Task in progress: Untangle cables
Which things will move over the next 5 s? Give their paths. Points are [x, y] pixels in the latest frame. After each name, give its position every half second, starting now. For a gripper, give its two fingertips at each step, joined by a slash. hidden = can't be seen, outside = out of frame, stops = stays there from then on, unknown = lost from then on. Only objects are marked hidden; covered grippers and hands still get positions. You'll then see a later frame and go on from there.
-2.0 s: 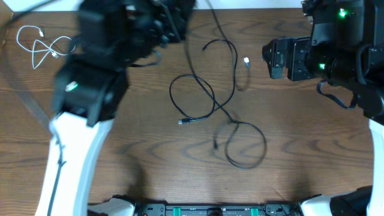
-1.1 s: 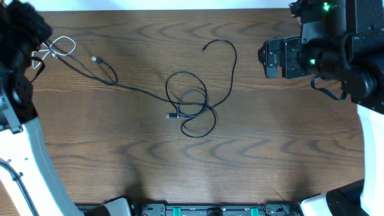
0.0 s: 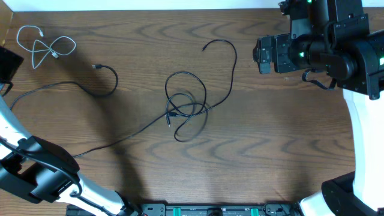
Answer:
long black cable: [114, 113] [114, 114] [114, 114] [114, 114] [114, 114] [114, 114] [114, 114] [114, 114] [106, 103] [95, 89] [87, 80]
robot's left gripper: [1, 89]/[19, 61] [76, 97]/[88, 71] [107, 108]/[130, 89] [99, 128]/[123, 103] [130, 135]/[140, 111] [137, 139]/[142, 116] [137, 134]/[140, 120] [135, 128]/[136, 127] [139, 94]/[139, 93] [102, 56]/[102, 55] [20, 52]/[20, 51]

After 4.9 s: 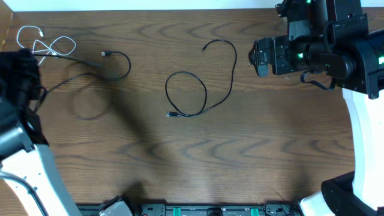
long black cable: [87, 78] [89, 89] [91, 100] [88, 104] [86, 105] [85, 105] [85, 105] [85, 102] [84, 97] [83, 92] [82, 90]
robot's left gripper: [27, 53]/[26, 51] [32, 66]/[35, 48] [59, 99]/[66, 72] [55, 126]/[65, 99] [31, 165]/[38, 138] [33, 185]/[43, 162] [38, 178]/[44, 165] [42, 157]/[43, 156] outside [4, 117]/[21, 93] [28, 133]/[41, 108]
robot's right gripper: [250, 56]/[288, 49] [244, 57]/[280, 51] [239, 59]/[273, 53] [240, 62]/[274, 56] [240, 62]/[274, 56] [239, 60]/[274, 54] [238, 58]/[273, 52] [238, 57]/[273, 51] [237, 54]/[272, 48] [238, 56]/[273, 51] [238, 58]/[272, 52]

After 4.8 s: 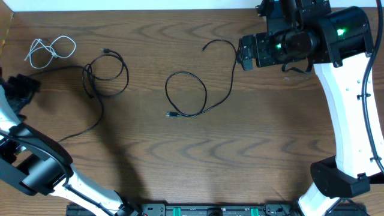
long black cable: [83, 89] [80, 91] [78, 91] [77, 92] [77, 91] [76, 90] [76, 90] [76, 90] [76, 90] [76, 88] [78, 78]
robot's left gripper: [25, 116]/[39, 92] [34, 154]/[44, 130] [20, 162]/[25, 145] [26, 162]/[29, 150] [29, 150]/[30, 148] [24, 129]/[24, 128] [23, 117]/[28, 94] [81, 128]/[85, 107] [80, 133]/[83, 117] [79, 130]/[80, 124] [50, 91]/[51, 90]

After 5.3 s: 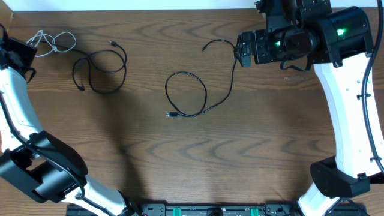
long black cable: [80, 69] [73, 73] stops
short black cable: [201, 86] [201, 86] [201, 86] [201, 86] [201, 86] [201, 86] [201, 86] [198, 89] [170, 92] [142, 95] [130, 100]
robot's left gripper: [18, 71]/[29, 49] [50, 106]/[65, 83] [115, 88]/[133, 73] [178, 94]/[201, 91] [204, 100]/[227, 107] [208, 99]/[229, 108] [210, 105]/[227, 114] [218, 110]/[219, 110] [218, 64]/[220, 64] [142, 44]/[144, 44] [120, 46]/[121, 45]
robot's right gripper: [235, 53]/[270, 48] [235, 56]/[270, 50] [232, 58]/[266, 53] [233, 63]/[265, 60] [287, 54]/[320, 62] [298, 52]/[330, 63] [293, 52]/[325, 63] [292, 53]/[324, 62] [290, 53]/[323, 62] [284, 54]/[316, 62] [278, 55]/[310, 62]

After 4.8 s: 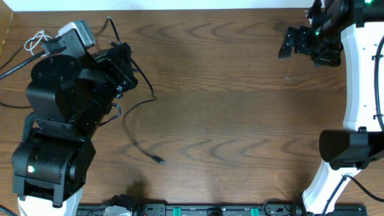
short black cable: [134, 97] [123, 103] [81, 141] [60, 165] [64, 163] [71, 160] [78, 159] [80, 161] [82, 158] [82, 155] [79, 155]
robot's left gripper: [126, 47]/[127, 46] [82, 51]/[83, 50] outside outside [7, 133]/[8, 131] [34, 148]/[38, 126] [50, 149]/[53, 139] [89, 153]/[89, 151] [96, 124]/[97, 114] [95, 149]/[102, 126] [74, 153]/[87, 125]
robot's right gripper: [279, 55]/[312, 62] [277, 55]/[310, 62] [277, 55]/[309, 62] [272, 56]/[305, 62] [272, 55]/[304, 61] [266, 56]/[299, 61] [265, 55]/[297, 60] [261, 56]/[293, 60] [260, 56]/[293, 60] [260, 56]/[293, 60] [235, 55]/[266, 55]

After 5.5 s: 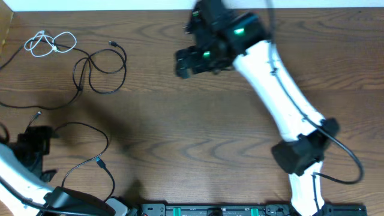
short black cable: [75, 155] [75, 155] [75, 155] [75, 155] [75, 155] [75, 153] [75, 151] [67, 149] [54, 112] [52, 105] [52, 108]
robot's left gripper: [55, 169]/[57, 137] [46, 185]/[45, 152] [53, 186]/[52, 153] [64, 205]/[63, 173] [67, 215]/[65, 186] outside/[73, 189] [79, 208]/[78, 200] [68, 202]/[68, 201] [48, 129]/[47, 127] [56, 145]/[50, 122] [48, 157]/[44, 131]
robot's right gripper: [175, 71]/[203, 64] [112, 107]/[135, 95] [119, 116]/[142, 101] [178, 73]/[209, 62] [184, 84]/[214, 71] [183, 81]/[213, 69] [183, 79]/[213, 67] stops

